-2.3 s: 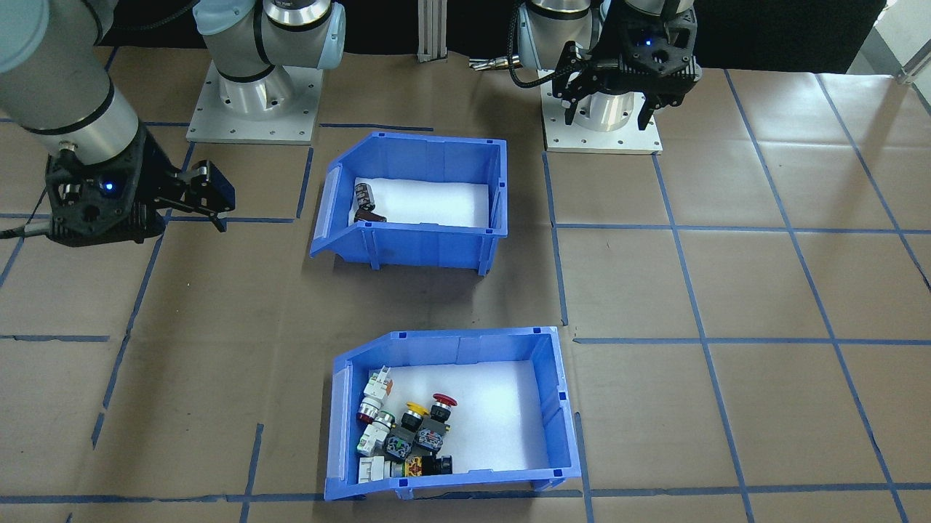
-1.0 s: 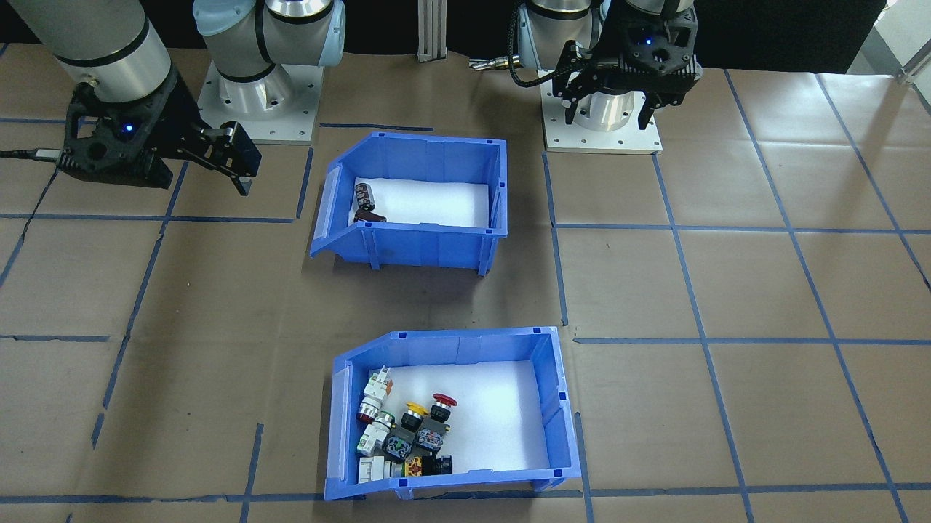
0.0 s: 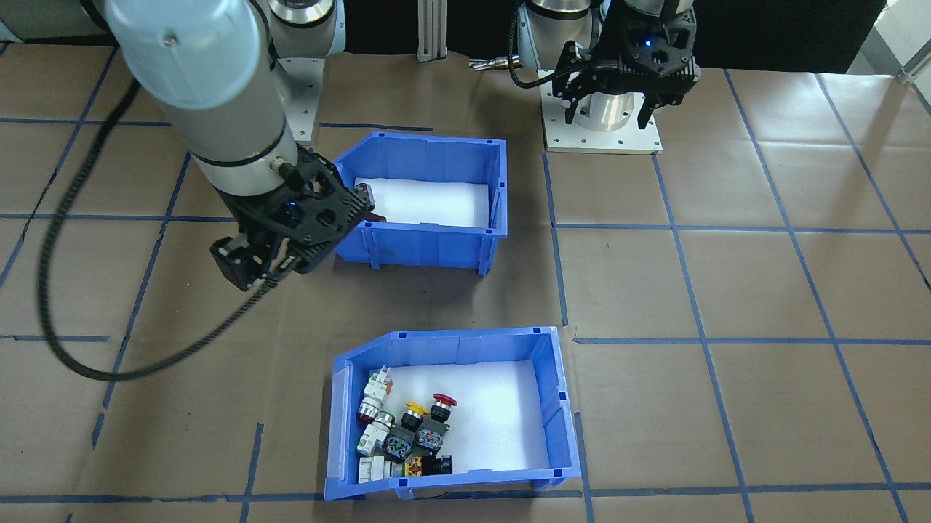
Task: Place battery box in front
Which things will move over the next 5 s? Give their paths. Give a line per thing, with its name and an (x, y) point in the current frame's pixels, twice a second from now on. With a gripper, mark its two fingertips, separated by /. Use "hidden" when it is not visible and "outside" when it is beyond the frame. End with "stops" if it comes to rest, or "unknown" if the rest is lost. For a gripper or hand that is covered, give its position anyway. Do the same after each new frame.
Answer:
blue bin with batteries: (413, 202) (413, 202) (413, 202) (413, 202) (413, 202) (413, 202) (413, 202) (413, 202) (436, 217) (476, 243) (472, 306)
blue bin with push buttons: (451, 413) (451, 413) (451, 413) (449, 413) (444, 416) (438, 419) (355, 413) (198, 400) (132, 364) (129, 310) (146, 271)
left gripper: (274, 276)/(332, 241) (346, 306)/(384, 274) (419, 336)/(436, 307) (472, 359)/(473, 333) (467, 361)/(468, 341) (462, 362)/(462, 348) (367, 354)/(369, 342) (187, 335)/(191, 323) (116, 297)/(121, 286) (122, 246)/(126, 237) (143, 211)/(147, 203)
right gripper: (567, 123)/(643, 129) (549, 125)/(603, 122) (531, 126)/(562, 116) (512, 128)/(526, 112) (490, 134)/(501, 116) (468, 141)/(475, 121) (451, 151)/(456, 134) (440, 166)/(443, 154) (455, 182)/(458, 173) (489, 199)/(492, 190) (491, 259)/(494, 250)

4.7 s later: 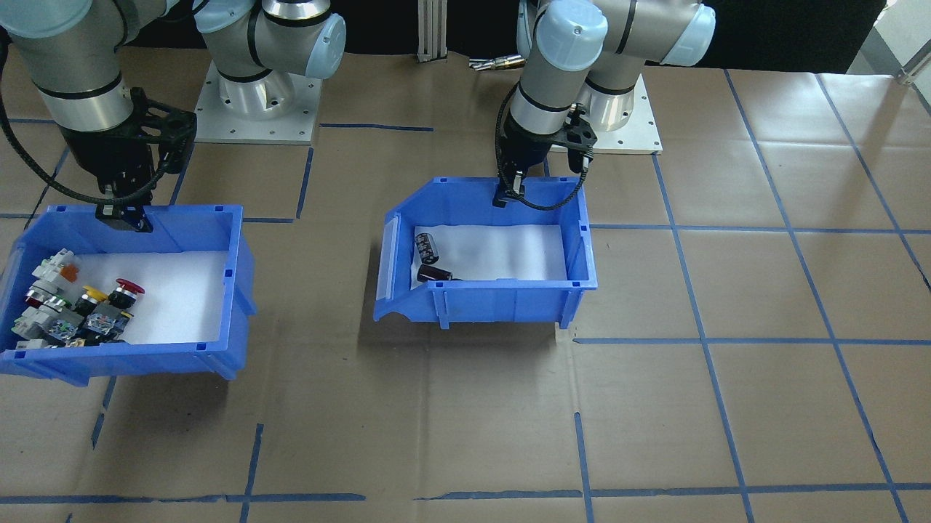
blue bin with batteries: (489, 251) (464, 333) (440, 409) (431, 418) (422, 426) (413, 434) stops
blue bin with push buttons: (128, 292) (155, 261) (183, 232) (218, 225) (252, 217) (288, 211) (328, 224) (369, 237) (385, 243) stops
left gripper: (124, 230)/(128, 221) (152, 202)/(157, 194) (182, 177)/(186, 169) (216, 170)/(221, 163) (251, 163)/(255, 157) (287, 158)/(291, 152) (335, 172)/(339, 165) (384, 187)/(386, 179) (402, 195)/(404, 181) (397, 199)/(400, 175) (344, 198)/(366, 170)
right gripper: (500, 205)/(503, 196) (487, 286)/(489, 277) (474, 363)/(475, 352) (468, 375)/(469, 361) (461, 388)/(464, 370) (460, 395)/(464, 374) (532, 321)/(572, 303) (604, 247)/(680, 232) (613, 195)/(698, 189) (577, 159)/(652, 164) (574, 146)/(647, 154)

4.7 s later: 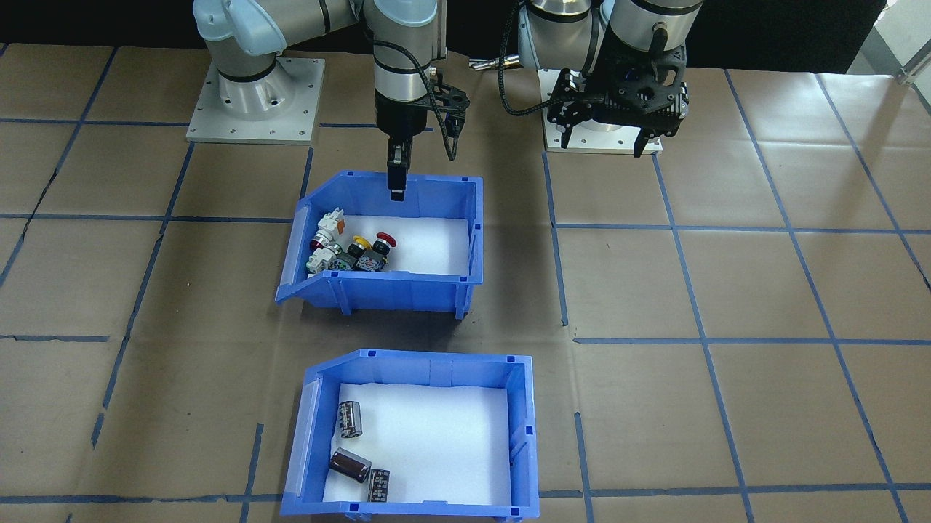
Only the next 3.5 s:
left gripper: (396, 200)/(399, 173) (317, 197)/(350, 169) (239, 194)/(302, 165) (205, 194)/(277, 178) (180, 195)/(257, 196) (164, 197)/(244, 209) stops
right gripper: (564, 147)/(637, 155) (579, 146)/(652, 153) (594, 145)/(666, 151) stops

